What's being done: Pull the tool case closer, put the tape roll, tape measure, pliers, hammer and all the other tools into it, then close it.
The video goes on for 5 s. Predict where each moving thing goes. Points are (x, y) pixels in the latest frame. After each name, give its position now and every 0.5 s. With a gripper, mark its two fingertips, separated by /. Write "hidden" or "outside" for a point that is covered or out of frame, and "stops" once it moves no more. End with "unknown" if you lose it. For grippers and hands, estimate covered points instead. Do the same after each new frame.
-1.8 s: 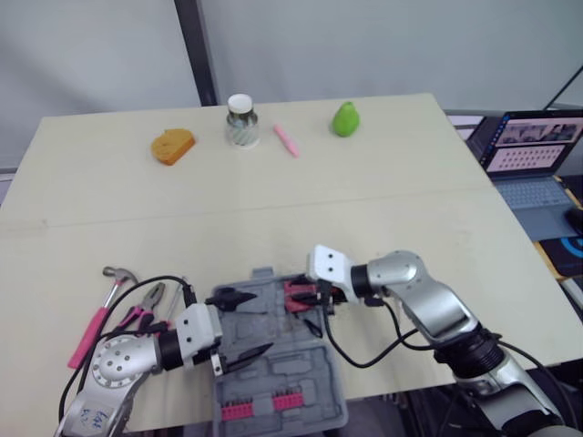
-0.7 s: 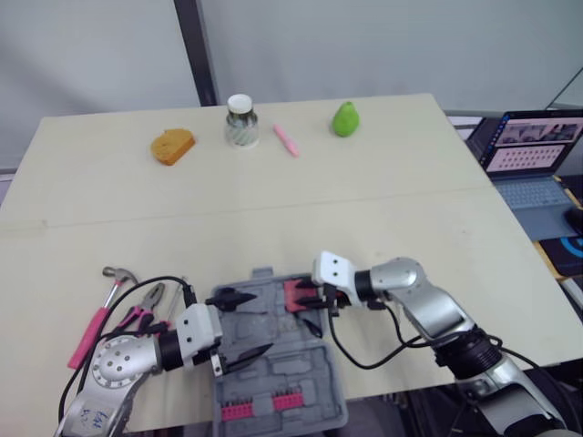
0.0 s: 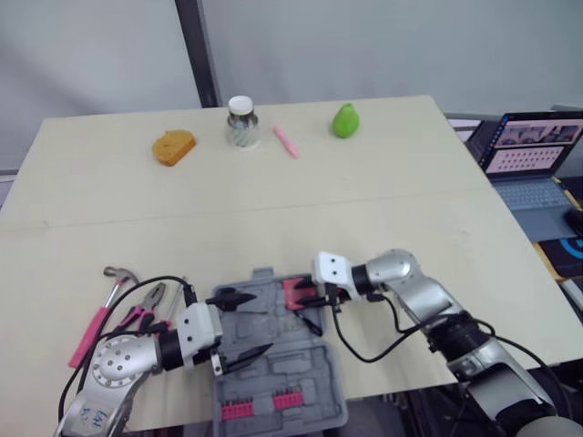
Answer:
pink tape measure: (299, 294) (297, 294) (297, 294) (299, 294) (301, 295) (304, 295) (308, 294) stops
pink and black pliers: (134, 325) (133, 325) (133, 325) (134, 325) (135, 326) (139, 323) (145, 318) (149, 316) stops
clear tester screwdriver: hidden hidden hidden hidden (402, 301) (404, 303) (408, 305) (411, 307) stops
left gripper: (257, 296)/(274, 343) (256, 297)/(272, 344) (253, 294)/(269, 341) (182, 286)/(204, 325) (111, 278)/(140, 308) (84, 275)/(116, 300) (87, 274)/(120, 298) (84, 271)/(117, 294) (77, 267)/(112, 288) (40, 278)/(83, 292) (76, 288)/(112, 308)
right gripper: (293, 287)/(295, 302) (288, 287)/(289, 303) (288, 286)/(288, 302) (377, 285)/(365, 301) (466, 284)/(442, 300) (501, 283)/(472, 299) (499, 282)/(469, 299) (498, 281)/(468, 296) (499, 279)/(467, 291) (504, 270)/(469, 281) (445, 245)/(418, 265)

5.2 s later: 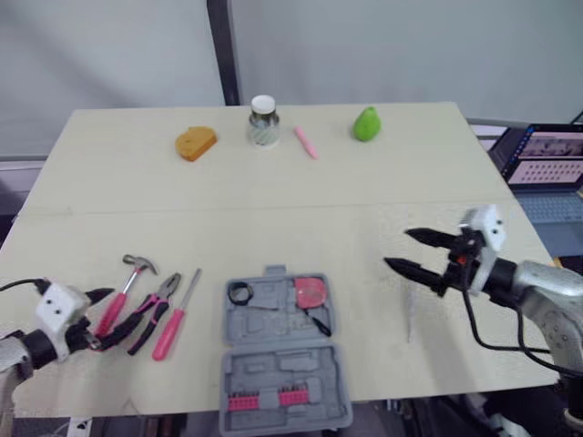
pink and black pliers: (149, 312) (148, 313) (148, 313) (148, 313) (151, 310) (151, 304) (153, 281) (194, 266) (259, 268) stops
left gripper: (115, 290)/(143, 316) (140, 293)/(167, 320) (132, 297)/(160, 320) (139, 299)/(168, 320) (142, 296)/(170, 317) (151, 296)/(167, 308) (154, 274)/(170, 286) (196, 258)/(208, 274) (262, 256)/(268, 278) (267, 258)/(273, 279) (268, 255)/(274, 276)
right gripper: (404, 231)/(383, 259) (336, 220)/(324, 263) (327, 223)/(316, 267) (322, 227)/(314, 274) (320, 249)/(320, 299) (320, 248)/(321, 300) (318, 243)/(318, 295) (306, 240)/(307, 289) (289, 242)/(291, 285) (281, 248)/(282, 290) (279, 260)/(279, 272)

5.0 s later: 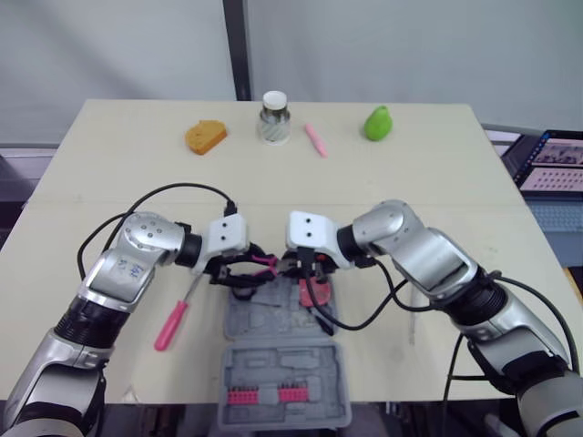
pink and black pliers: (261, 265) (273, 280) (285, 296) (284, 312) (275, 314) (275, 315) (271, 317) stops
left gripper: (268, 255)/(274, 276) (236, 276)/(243, 310) (204, 297)/(211, 343) (188, 322)/(196, 375) (189, 325)/(199, 378) (193, 319)/(205, 370) (195, 314)/(209, 365) (198, 312)/(212, 363) (202, 310)/(215, 360) (204, 306)/(218, 357) (205, 305)/(219, 355)
right gripper: (279, 260)/(279, 272) (293, 274)/(292, 287) (307, 288)/(306, 302) (307, 305)/(306, 316) (297, 307)/(296, 318) (297, 309)/(296, 320) (292, 311)/(291, 321) (290, 308)/(290, 324) (288, 302)/(288, 328) (270, 299)/(275, 328) (260, 301)/(267, 328)

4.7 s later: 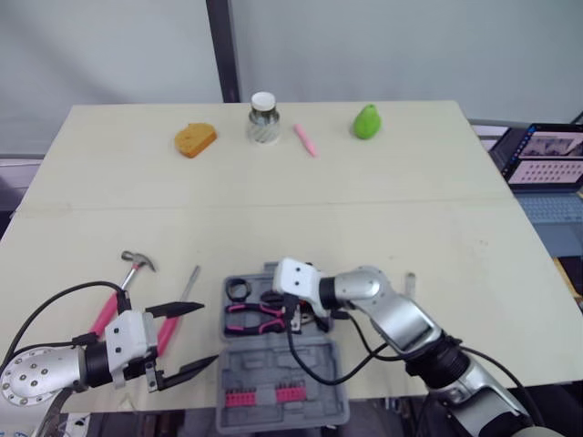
grey tool case: (281, 348) (280, 348) (280, 348) (280, 351) (281, 351) (282, 352) (282, 352) (283, 353) (286, 353) (290, 344) (289, 324)
pink tape measure: hidden hidden (307, 290) (307, 291) hidden hidden (309, 294) (310, 294) (312, 295) (317, 288) (322, 274)
pink and black pliers: (267, 320) (267, 320) (267, 320) (267, 322) (268, 323) (269, 324) (270, 324) (270, 325) (271, 326) (276, 317) (280, 297)
left gripper: (205, 305)/(219, 355) (205, 305)/(219, 355) (205, 305)/(220, 354) (206, 305)/(220, 354) (207, 296)/(223, 341) (135, 296)/(161, 328) (64, 297)/(98, 314) (135, 316)/(154, 330) (222, 349)/(224, 353) (237, 339)/(239, 343) (243, 313)/(244, 316)
right gripper: (261, 298)/(268, 328) (260, 303)/(266, 328) (259, 308)/(265, 328) (258, 311)/(267, 331) (261, 311)/(268, 318) (378, 304)/(367, 316) (495, 297)/(466, 314) (428, 308)/(413, 321) (355, 332)/(354, 336) (339, 331)/(338, 335) (336, 315)/(335, 319)

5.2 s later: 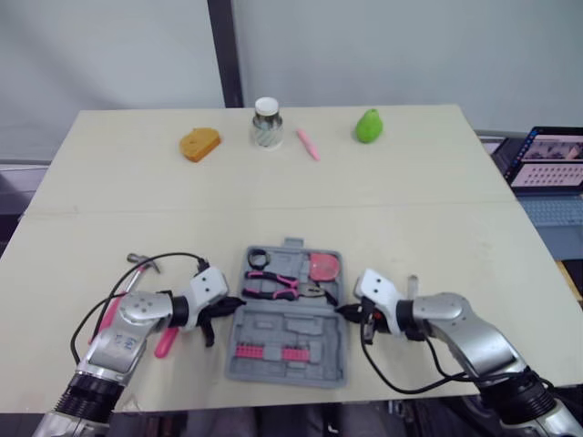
left gripper: (244, 301)/(246, 304) (244, 301)/(246, 304) (242, 302)/(244, 305) (241, 303)/(242, 306) (241, 302)/(243, 305) (241, 302)/(243, 305) (241, 302)/(243, 305) (187, 283)/(190, 287) (84, 288)/(110, 297) (110, 287)/(138, 309) (227, 277)/(240, 317)
right gripper: (335, 308)/(334, 311) (335, 305)/(334, 308) (333, 303)/(332, 306) (332, 302)/(331, 305) (332, 301)/(331, 303) (332, 301)/(331, 304) (335, 302)/(334, 305) (396, 288)/(394, 292) (484, 288)/(466, 298) (491, 292)/(480, 303) (441, 296)/(456, 302)

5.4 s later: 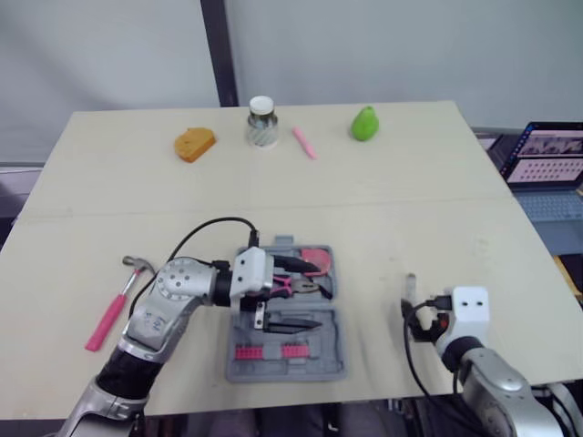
clear tester screwdriver: (410, 306) (411, 306) (411, 306) (407, 305) (365, 289) (325, 295) (286, 316) (266, 315) (261, 315) stops
left gripper: (322, 269)/(322, 324) (321, 267)/(323, 319) (321, 265)/(324, 316) (321, 265)/(324, 316) (261, 281)/(273, 328) (225, 302)/(242, 347) (203, 326)/(225, 373) (200, 327)/(222, 373) (199, 323)/(222, 368) (195, 322)/(220, 366) (194, 321)/(220, 365)
right gripper: (402, 300)/(437, 301) (386, 302)/(432, 302) (387, 300)/(430, 300) (403, 300)/(412, 300) (367, 284)/(367, 291) (328, 290)/(325, 300) (285, 310)/(284, 320) (267, 310)/(267, 320) (261, 310)/(261, 320) (258, 310)/(258, 320) (256, 312)/(256, 322)

